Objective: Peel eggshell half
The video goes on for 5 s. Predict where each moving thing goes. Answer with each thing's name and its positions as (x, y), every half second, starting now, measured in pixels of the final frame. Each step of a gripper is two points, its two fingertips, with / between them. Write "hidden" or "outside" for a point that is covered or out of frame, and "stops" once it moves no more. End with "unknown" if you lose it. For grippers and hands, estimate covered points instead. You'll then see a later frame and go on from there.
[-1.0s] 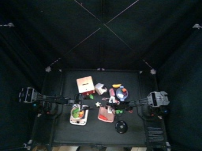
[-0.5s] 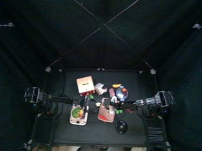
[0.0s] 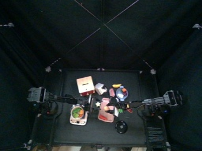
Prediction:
robot's left gripper: (101, 102)/(100, 110) (103, 107)/(102, 114) (105, 107)/(104, 113) (106, 106)/(104, 112) (105, 106)/(104, 112) (105, 106)/(104, 112) (105, 106)/(104, 112) (104, 107)/(103, 112) (104, 108)/(103, 114) (106, 108)/(105, 113) (107, 108)/(107, 112)

